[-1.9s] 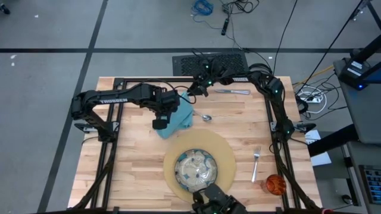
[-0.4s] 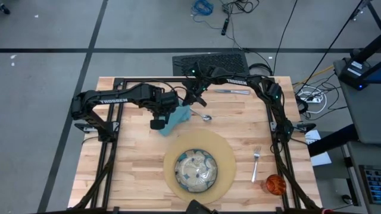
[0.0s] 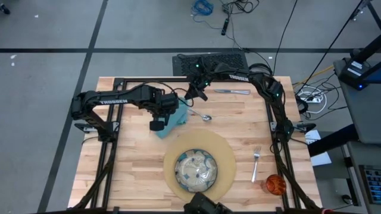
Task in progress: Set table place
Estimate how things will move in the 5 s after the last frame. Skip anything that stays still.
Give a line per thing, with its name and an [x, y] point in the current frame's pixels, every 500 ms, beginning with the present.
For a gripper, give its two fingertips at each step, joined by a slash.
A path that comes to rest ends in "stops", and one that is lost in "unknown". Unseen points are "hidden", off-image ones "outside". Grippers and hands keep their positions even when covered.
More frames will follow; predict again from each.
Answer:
light blue cloth napkin: [171, 118] [171, 118] [170, 118] [169, 103] [168, 99] [165, 110] [168, 120] [170, 122] [173, 115] [176, 101] [173, 102]
robot's left gripper: [163, 113]/[163, 113] [163, 115]/[163, 115] [164, 116]/[164, 116] [156, 109]/[156, 109] [149, 98]/[149, 98] [146, 117]/[146, 117] [150, 136]/[150, 136] [154, 137]/[154, 137] [151, 123]/[151, 123] [155, 106]/[155, 106] [155, 98]/[155, 98]
robot's right gripper: [185, 100]/[184, 99] [182, 102]/[180, 96] [180, 100]/[179, 97] [181, 94]/[181, 94] [184, 94]/[184, 94] [180, 101]/[180, 101] [177, 100]/[177, 100] [179, 103]/[179, 103] [183, 100]/[183, 100] [186, 86]/[186, 86] [185, 91]/[185, 91]

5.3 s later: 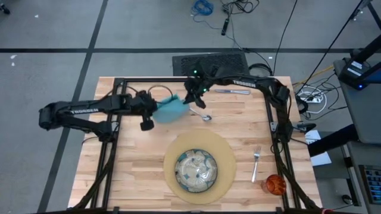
light blue cloth napkin: [170, 109] [173, 115] [173, 124] [175, 126] [176, 128] [176, 130] [175, 130] stops
robot's left gripper: [155, 111]/[155, 111] [158, 122]/[158, 122] [160, 137]/[160, 138] [169, 147]/[166, 154] [165, 134]/[164, 141] [165, 127]/[166, 133] [165, 135]/[165, 142] [167, 140]/[167, 147] [165, 140]/[166, 147] stops
robot's right gripper: [183, 104]/[183, 104] [190, 117]/[190, 117] [192, 131]/[191, 129] [194, 134]/[191, 130] [194, 129]/[192, 124] [195, 132]/[193, 127] [198, 141]/[195, 136] [198, 139]/[196, 134] [201, 145]/[199, 139] [201, 142]/[199, 135] [200, 142]/[199, 135]

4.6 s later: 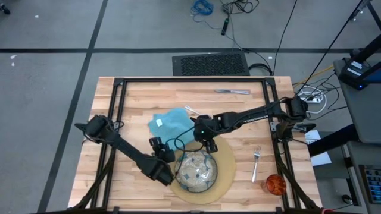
robot's left gripper: [166, 144]/[167, 149] [165, 142]/[166, 146] [165, 136]/[167, 140] [166, 138]/[166, 138] [163, 135]/[163, 135] [165, 134]/[165, 134] [164, 133]/[169, 141] [167, 135]/[174, 147] [170, 139]/[177, 150] [167, 138]/[174, 148] [168, 140]/[168, 141]
robot's right gripper: [201, 142]/[199, 135] [200, 142]/[199, 135] [196, 138]/[194, 131] [196, 136]/[196, 136] [192, 138]/[192, 138] [190, 132]/[190, 132] stops

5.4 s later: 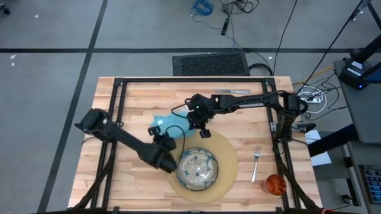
light blue cloth napkin: [174, 124] [173, 122] [172, 121] [170, 119] [168, 117] [167, 115] [167, 113] [166, 114] stops
robot's left gripper: [166, 136]/[166, 136] [167, 129]/[167, 129] [165, 122]/[165, 122] [162, 117]/[162, 117] [161, 113]/[162, 116] [157, 107]/[162, 115] [152, 104]/[157, 112] [153, 107]/[158, 115] [155, 112]/[158, 120] [155, 114]/[159, 121] [154, 118]/[157, 126]
robot's right gripper: [189, 129]/[189, 129] [188, 119]/[188, 119] [185, 116]/[185, 116] [176, 111]/[176, 111] [176, 105]/[176, 105] [175, 99]/[175, 97] [178, 92]/[179, 88] [181, 97]/[182, 93] [177, 112]/[177, 108] [176, 113]/[175, 109] [172, 112]/[173, 108]

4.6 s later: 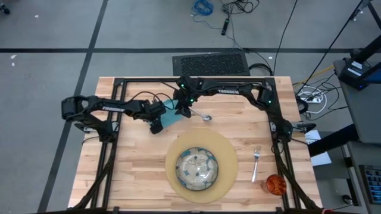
light blue cloth napkin: [166, 115] [164, 117] [163, 117] [163, 117] [163, 117] [164, 117] [166, 116] [164, 106] [172, 102] [182, 93] [168, 94]
robot's left gripper: [154, 114]/[158, 122] [152, 119]/[156, 127] [150, 114]/[154, 122] [143, 112]/[149, 119] [142, 122]/[149, 125] [146, 123]/[153, 124] [156, 121]/[157, 121] [162, 102]/[162, 102] [167, 71]/[167, 71] [178, 71]/[178, 71] [156, 71]/[156, 71]
robot's right gripper: [175, 114]/[175, 109] [173, 113]/[173, 109] [181, 96]/[182, 92] [202, 107]/[202, 103] [202, 108]/[202, 103] [201, 111]/[200, 107] [201, 113]/[200, 109] [203, 116]/[202, 112] [192, 117]/[191, 113] [189, 123]/[187, 118] [189, 126]/[188, 120]

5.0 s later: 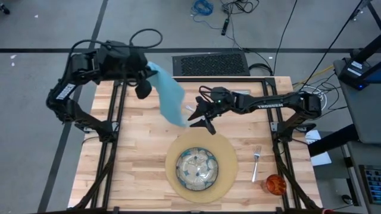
light blue cloth napkin: [168, 94] [178, 91] [183, 96] [187, 103] [190, 109] stops
robot's left gripper: [156, 71]/[156, 71] [179, 69]/[179, 69] [181, 62]/[181, 62] [170, 89]/[170, 89] [165, 84]/[167, 88] [159, 79]/[164, 87] [165, 82]/[169, 89] [173, 83]/[177, 90] [175, 95]/[178, 103] [176, 103]/[178, 112] [175, 108]/[176, 117]
robot's right gripper: [189, 126]/[188, 120] [190, 131]/[189, 125] [212, 134]/[210, 128] [217, 134]/[215, 128] [217, 137]/[215, 130] [216, 119]/[216, 113] [222, 120]/[224, 116] [215, 112]/[217, 109] [214, 99]/[216, 98] [219, 96]/[222, 95] [210, 99]/[212, 98]

